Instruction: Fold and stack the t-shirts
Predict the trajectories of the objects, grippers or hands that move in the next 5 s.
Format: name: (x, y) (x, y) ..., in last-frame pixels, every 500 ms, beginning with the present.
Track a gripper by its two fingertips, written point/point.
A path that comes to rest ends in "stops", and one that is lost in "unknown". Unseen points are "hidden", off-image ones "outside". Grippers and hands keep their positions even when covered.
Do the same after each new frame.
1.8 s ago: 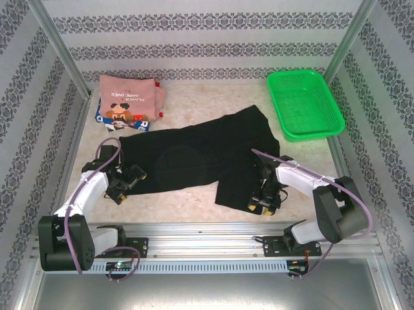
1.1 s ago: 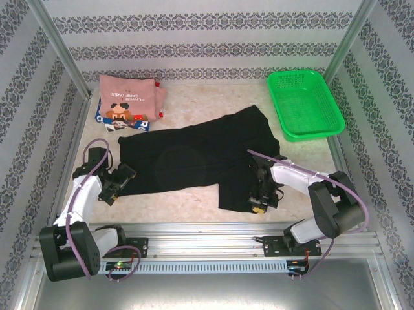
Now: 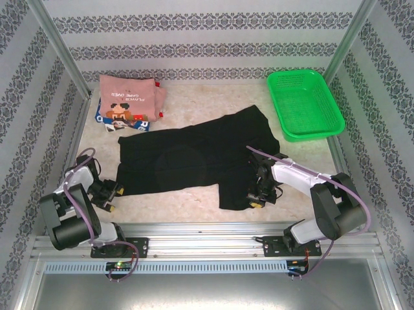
black t-shirt: (206, 158) (206, 158) (206, 158) (206, 157) (206, 161) (206, 161) (205, 150) (204, 147) stops
robot's left gripper: (114, 206)/(121, 194) (115, 203)/(122, 191) (117, 188)/(118, 186) (113, 176)/(113, 176) (116, 186)/(116, 186) (115, 191)/(115, 191) (108, 170)/(108, 170) (109, 165)/(109, 165) (110, 177)/(110, 177) (110, 180)/(110, 180) (112, 176)/(112, 176)
robot's right gripper: (255, 205)/(255, 205) (253, 203)/(254, 203) (252, 201)/(252, 201) (259, 197)/(259, 198) (274, 197)/(275, 198) (279, 196)/(280, 196) (276, 156)/(276, 156) (266, 135)/(266, 136) (266, 128)/(266, 128) (259, 121)/(259, 121) (255, 120)/(256, 120)

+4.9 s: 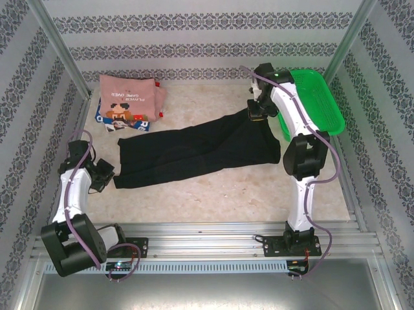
black t-shirt: (201, 145) (201, 145) (201, 145) (201, 145) (201, 145) (201, 145) (200, 145) (195, 147) (191, 150) (188, 153) (188, 153)
robot's left gripper: (111, 177)/(111, 177) (112, 172)/(112, 172) (114, 164)/(114, 164) (116, 161)/(116, 160) (114, 157)/(123, 148) (113, 180)/(124, 167) (124, 177)/(128, 171) (113, 181)/(114, 180) (104, 182)/(113, 172) (119, 146)/(133, 140) (119, 144)/(133, 138)
robot's right gripper: (255, 119)/(256, 119) (257, 119)/(257, 119) (259, 118)/(259, 118) (259, 119)/(259, 119) (257, 119)/(257, 119) (247, 101)/(260, 106) (263, 140)/(278, 147) (252, 144)/(266, 150) (221, 145)/(233, 145) (220, 149)/(231, 149) (224, 149)/(225, 149)

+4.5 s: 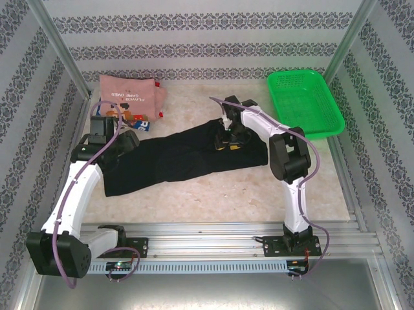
black t-shirt: (188, 153) (188, 153) (188, 153) (188, 153) (188, 153) (188, 151) (182, 145) (192, 146) (203, 147) (203, 147) (201, 149)
robot's left gripper: (120, 146)/(133, 139) (119, 144)/(133, 138) (119, 143)/(133, 138) (130, 144)/(145, 141) (134, 156)/(149, 154) (131, 169)/(144, 166) (142, 179)/(154, 174) (174, 184)/(186, 178) (204, 180)/(215, 173) (175, 170)/(186, 164) (162, 195)/(174, 190)
robot's right gripper: (220, 149)/(231, 149) (224, 149)/(225, 149) (220, 134)/(220, 134) (214, 127)/(219, 128) (226, 127)/(237, 130) (232, 140)/(239, 142) (215, 104)/(222, 112) (218, 85)/(227, 95) (225, 116)/(236, 125) (220, 120)/(233, 128) (214, 126)/(226, 133)

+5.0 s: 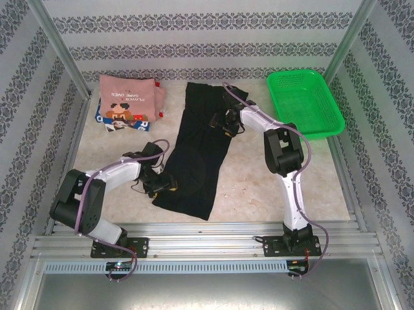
black t-shirt: (201, 149) (203, 150) (205, 150) (206, 150) (206, 150) (206, 150) (206, 150) (207, 151) (209, 152) (212, 154) (214, 149)
robot's left gripper: (162, 194)/(174, 190) (164, 200)/(177, 194) (161, 203)/(173, 196) (160, 204)/(169, 199) (163, 203)/(164, 203) (166, 201)/(166, 201) (166, 202)/(166, 202) (166, 203)/(166, 203) (169, 206)/(169, 206) (174, 214)/(174, 214) (180, 198)/(180, 198)
robot's right gripper: (214, 126)/(226, 133) (212, 113)/(223, 119) (224, 138)/(238, 146) (212, 184)/(226, 191) (208, 202)/(221, 208) (204, 208)/(217, 213) (209, 214)/(219, 218) (214, 215)/(219, 216) (218, 208)/(219, 208) (240, 217)/(240, 217) (249, 197)/(249, 198)

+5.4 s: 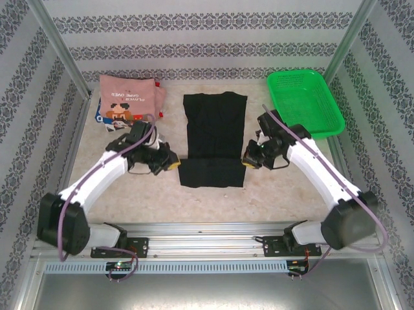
black t-shirt: (214, 140) (212, 134) (213, 132) (212, 130) (213, 130) (213, 130) (213, 130) (213, 130) (213, 130) (211, 135) (208, 138)
robot's left gripper: (179, 164)/(179, 163) (184, 132)/(185, 132) (186, 123)/(186, 123) (187, 117)/(187, 117) (188, 120)/(188, 119) (185, 108)/(192, 100) (171, 158)/(181, 150) (179, 162)/(187, 155) (182, 158)/(188, 152) (183, 156)/(183, 155) (178, 169)/(179, 169)
robot's right gripper: (245, 164)/(245, 164) (239, 142)/(239, 142) (241, 132)/(242, 133) (239, 127)/(240, 127) (241, 127)/(242, 128) (242, 106)/(251, 112) (236, 161)/(247, 168) (230, 161)/(240, 168) (229, 163)/(236, 168) (233, 162)/(233, 162) (233, 171)/(234, 171)

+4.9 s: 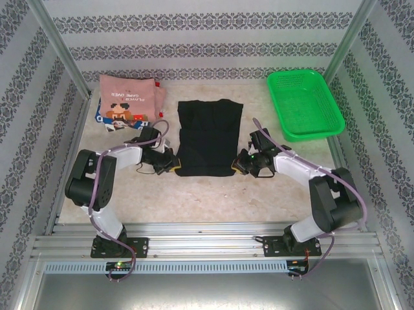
black t-shirt: (208, 138) (209, 135) (209, 132) (210, 130) (211, 126) (210, 121) (209, 115) (207, 130) (205, 149) (203, 163) (202, 160)
robot's left gripper: (179, 167)/(180, 166) (178, 160)/(179, 160) (181, 130)/(181, 130) (181, 118)/(182, 118) (184, 115)/(184, 114) (183, 105)/(183, 105) (182, 102)/(182, 101) (180, 114)/(181, 114) (178, 155)/(178, 155) (171, 175)/(171, 175) (170, 154)/(171, 154)
robot's right gripper: (234, 167)/(234, 168) (234, 162)/(235, 162) (235, 130)/(235, 130) (235, 122)/(235, 122) (235, 113)/(235, 113) (233, 106)/(234, 106) (233, 98)/(233, 98) (235, 120)/(236, 120) (237, 163)/(237, 163) (237, 177)/(237, 177) (232, 153)/(232, 154)

